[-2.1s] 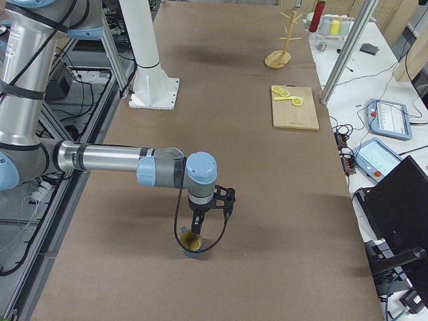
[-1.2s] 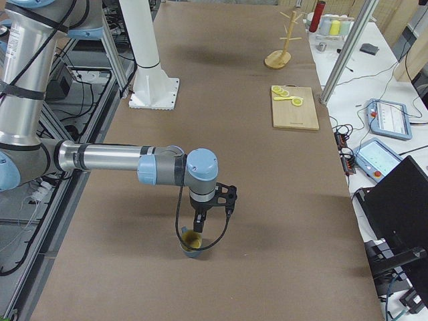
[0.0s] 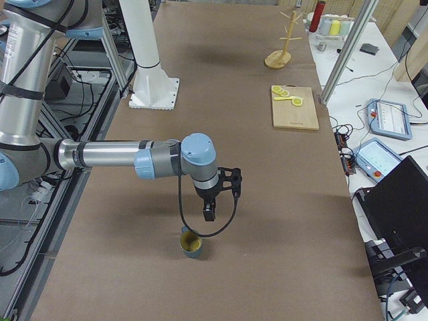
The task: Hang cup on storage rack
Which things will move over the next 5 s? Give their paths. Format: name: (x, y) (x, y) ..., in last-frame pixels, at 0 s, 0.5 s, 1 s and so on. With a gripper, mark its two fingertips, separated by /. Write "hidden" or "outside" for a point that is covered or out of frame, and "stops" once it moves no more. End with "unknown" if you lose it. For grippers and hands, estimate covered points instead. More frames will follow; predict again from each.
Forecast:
blue cup with yellow interior: (191, 244) (191, 244) (191, 244) (191, 244) (191, 244) (191, 244) (191, 244) (191, 244) (191, 244) (200, 234) (212, 220)
robot's right gripper: (215, 195)/(213, 218) (199, 221)/(197, 246) (190, 237)/(187, 262) (191, 238)/(189, 263) (193, 239)/(191, 263) (192, 240)/(192, 264) (194, 238)/(195, 262) (192, 242)/(193, 265) (193, 248)/(194, 257) (198, 247)/(198, 248) (211, 230)/(211, 231)

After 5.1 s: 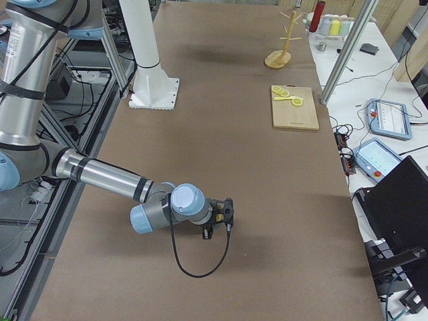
blue cup with yellow interior: (213, 218) (228, 179) (243, 140) (245, 116) (244, 96) (244, 82) stops
robot's left gripper: outside outside outside outside outside outside outside outside outside outside outside/(250, 3)
robot's right gripper: (213, 225)/(213, 227) (228, 183)/(227, 184) (241, 143)/(241, 144) (240, 106)/(239, 106) (237, 89)/(236, 90) (240, 81)/(239, 81) (240, 82)/(239, 82) (239, 82)/(238, 82) (244, 79)/(237, 83) (251, 75)/(241, 83) (260, 86)/(252, 96)

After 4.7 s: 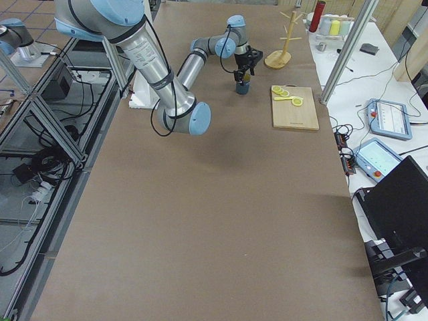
robot's left gripper: outside (255, 5)/(249, 7) (254, 25)/(247, 28) (254, 44)/(245, 48) (254, 56)/(246, 61) (251, 69)/(245, 74) (251, 75)/(245, 79) (249, 76)/(243, 81) (246, 79)/(242, 82) stops
robot's right gripper: (252, 77)/(243, 87) (264, 92)/(258, 103) (273, 132)/(271, 148) (262, 181)/(265, 203) (245, 218)/(249, 243) (240, 222)/(244, 248) stops

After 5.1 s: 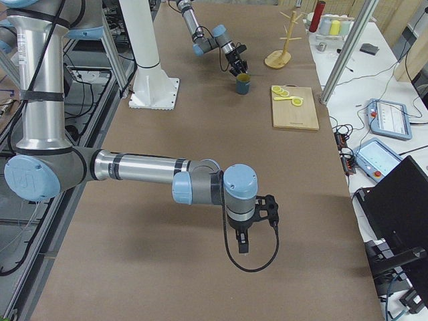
blue cup with yellow interior: (243, 83) (243, 83) (243, 83) (243, 83) (243, 83) (246, 79) (249, 74) (256, 65) (265, 52) (275, 39) (289, 32)
robot's left gripper: (247, 80)/(244, 82) (249, 79)/(246, 81) (249, 79)/(246, 82) (250, 81)/(247, 83) (249, 82)/(248, 83) (250, 81)/(249, 82) (250, 79)/(250, 79) (250, 75)/(250, 75) (253, 65)/(253, 65) (267, 52)/(267, 51) (282, 45)/(282, 44)

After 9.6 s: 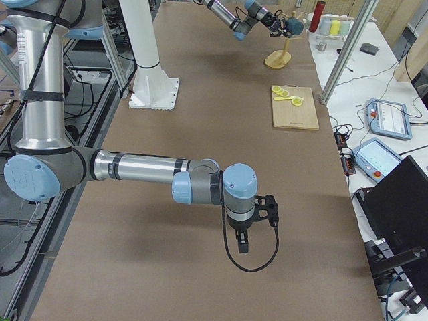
robot's left gripper: (287, 39)/(287, 38) (287, 39)/(287, 38) (281, 43)/(290, 32) (279, 42)/(288, 30) (274, 38)/(283, 26) (269, 35)/(278, 22) (259, 28)/(269, 15) (253, 17)/(259, 5) (256, 10)/(258, 2) (258, 8)/(254, 6) (267, 2)/(259, 5)

